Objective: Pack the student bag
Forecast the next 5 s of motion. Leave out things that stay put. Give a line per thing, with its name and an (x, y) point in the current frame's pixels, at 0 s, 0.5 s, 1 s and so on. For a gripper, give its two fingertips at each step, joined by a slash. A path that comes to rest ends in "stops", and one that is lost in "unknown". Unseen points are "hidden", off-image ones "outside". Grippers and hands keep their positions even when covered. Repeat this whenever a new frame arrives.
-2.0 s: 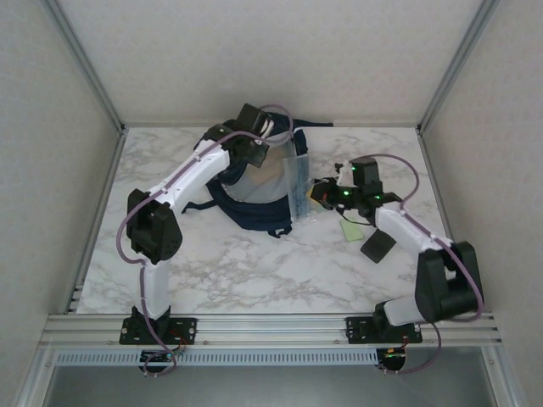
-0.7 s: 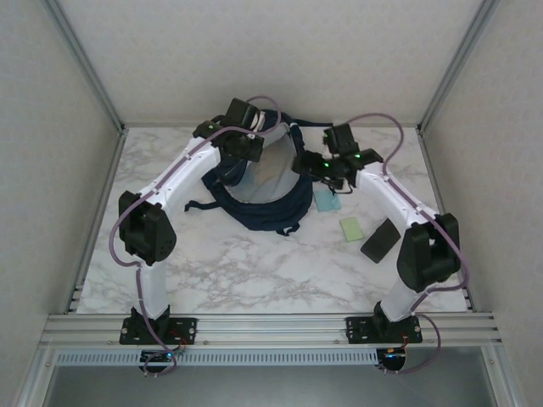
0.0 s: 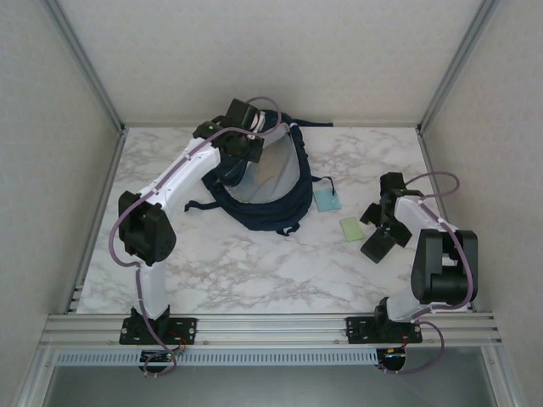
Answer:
black smartphone: (384, 238) (384, 238) (384, 238) (385, 240) (385, 241) (383, 240) (321, 193) (272, 174) hidden hidden hidden
robot's left gripper: (248, 148)/(250, 148) (248, 148)/(249, 148) (248, 148)/(249, 148) (247, 147)/(248, 148) (246, 147)/(247, 147) (245, 147)/(246, 147) (246, 147)/(247, 147) (249, 148)/(250, 148) (250, 144)/(251, 144) (236, 141)/(262, 140) (191, 167)/(214, 156)
robot's right gripper: (373, 224)/(399, 239) (382, 228)/(395, 237) (373, 222)/(396, 239) (374, 224)/(398, 239) (379, 234)/(404, 249) (377, 236)/(394, 245) (319, 185)/(335, 193) (263, 166)/(276, 174) (242, 153)/(262, 168) (273, 182)/(299, 192) (289, 208)/(317, 215)

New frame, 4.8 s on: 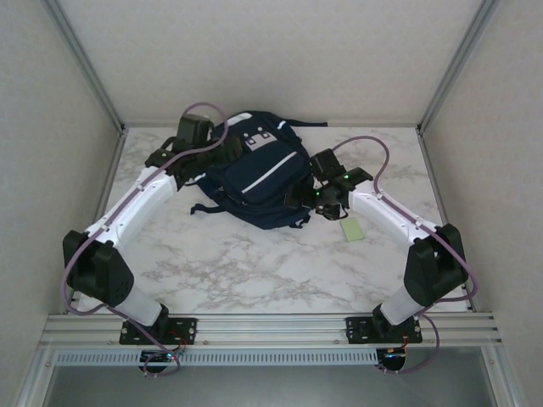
navy backpack: (256, 171) (256, 171) (255, 170) (246, 176) (237, 181) (233, 183) (233, 183) (242, 180) (254, 176) (244, 178) (240, 178)
robot's left gripper: (201, 153)/(229, 146) (200, 175)/(218, 163) (210, 169)/(211, 169) (191, 198)/(192, 197) (191, 199)/(192, 198) (191, 197)/(192, 196) (190, 196)/(191, 195) (190, 193)/(190, 192) (202, 167)/(210, 157) (203, 201)/(213, 185) (212, 200)/(213, 199)
robot's right gripper: (292, 203)/(321, 211) (288, 215)/(315, 222) (280, 205)/(305, 211) (277, 173)/(296, 178) (228, 216)/(239, 215) (215, 222)/(226, 222) (222, 220)/(222, 220) (259, 230)/(259, 230) (265, 216)/(265, 216) (230, 215)/(230, 215) (250, 222)/(250, 222)

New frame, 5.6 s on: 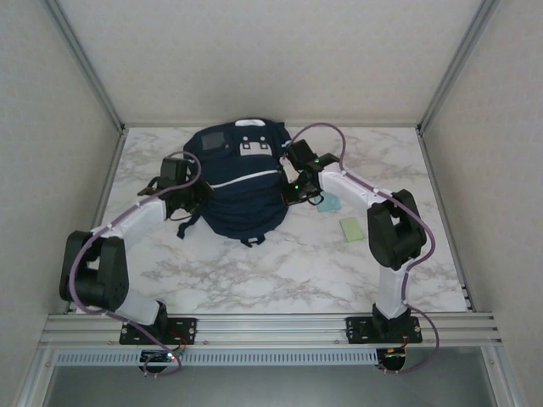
robot's left gripper: (203, 193)/(203, 192) (176, 186)/(192, 168) (202, 204)/(203, 202) (206, 200)/(206, 200) (203, 197)/(203, 197) (197, 199)/(197, 199) (194, 204)/(194, 204) (197, 207)/(197, 207) (200, 212)/(200, 212) (207, 207)/(207, 207) (203, 206)/(214, 200)
robot's right gripper: (290, 200)/(290, 200) (249, 221)/(249, 221) (240, 224)/(240, 224) (275, 200)/(275, 200) (286, 178)/(286, 178) (290, 179)/(302, 174) (259, 182)/(275, 181) (242, 192)/(257, 194) (233, 200)/(246, 203) (234, 212)/(249, 216) (253, 189)/(266, 194)

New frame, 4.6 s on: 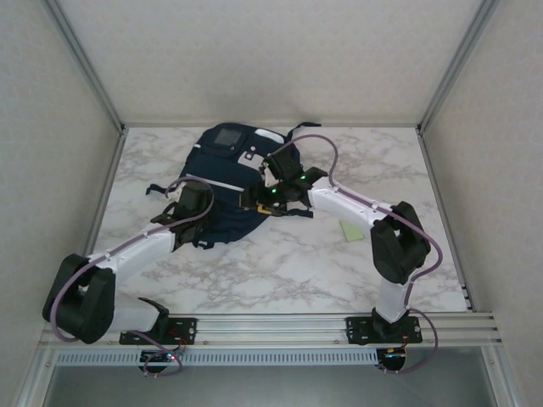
robot's left gripper: (205, 205)/(205, 205) (204, 208)/(217, 201) (215, 203)/(231, 202) (224, 207)/(241, 207) (225, 214)/(242, 214) (230, 207)/(246, 208) (239, 207)/(239, 207) (219, 208)/(219, 208) (240, 199)/(240, 199) (269, 202)/(269, 202) (234, 196)/(248, 195)
robot's right gripper: (244, 205)/(259, 208) (250, 190)/(263, 195) (251, 196)/(251, 196) (250, 191)/(250, 191) (250, 190)/(250, 190) (250, 184)/(250, 184) (250, 184)/(250, 184) (253, 184)/(253, 184) (271, 169)/(273, 170) (288, 174)/(298, 182) (273, 180)/(283, 187)

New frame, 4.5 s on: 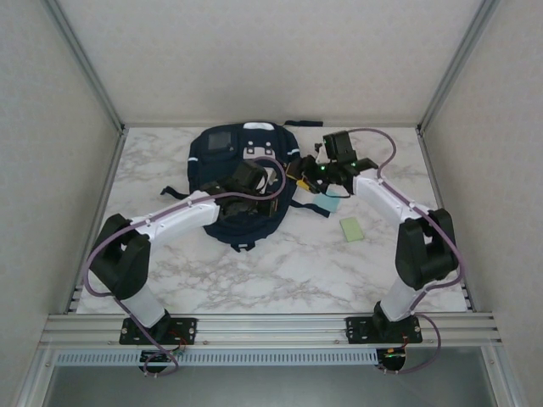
robot's left gripper: (269, 202)/(269, 202) (234, 196)/(248, 195) (230, 204)/(251, 200) (241, 205)/(255, 199) (248, 203)/(248, 203) (210, 209)/(210, 209) (245, 206)/(245, 206) (254, 206)/(254, 206) (237, 204)/(237, 204) (212, 201)/(212, 201) (175, 187)/(196, 186)
robot's right gripper: (288, 174)/(298, 181) (273, 180)/(283, 187) (272, 182)/(272, 182) (271, 180)/(271, 180) (271, 181)/(271, 181) (274, 177)/(274, 177) (284, 151)/(295, 161) (276, 176)/(285, 185) (269, 182)/(270, 182) (265, 178)/(266, 178) (256, 175)/(257, 175)

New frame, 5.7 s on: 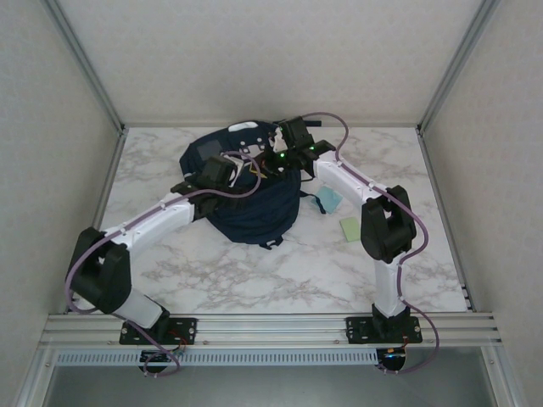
blue sticky note pad: (327, 199) (327, 199) (327, 199) (327, 199) (325, 198) (316, 191) (307, 185) (275, 180) (268, 180) stops
robot's left gripper: (216, 183)/(237, 191) (230, 179)/(230, 180) (232, 181)/(232, 181) (232, 182)/(233, 182) (233, 182)/(233, 182) (236, 177)/(237, 177) (240, 179)/(240, 179) stops
robot's right gripper: (251, 170)/(252, 170) (268, 170)/(283, 178) (316, 184)/(337, 194) (320, 184)/(343, 198) (321, 189)/(343, 201) (327, 189)/(343, 198) (323, 167)/(342, 176) (268, 164)/(291, 178) (271, 176)/(280, 183) (261, 174)/(272, 181) (319, 208)/(348, 211)

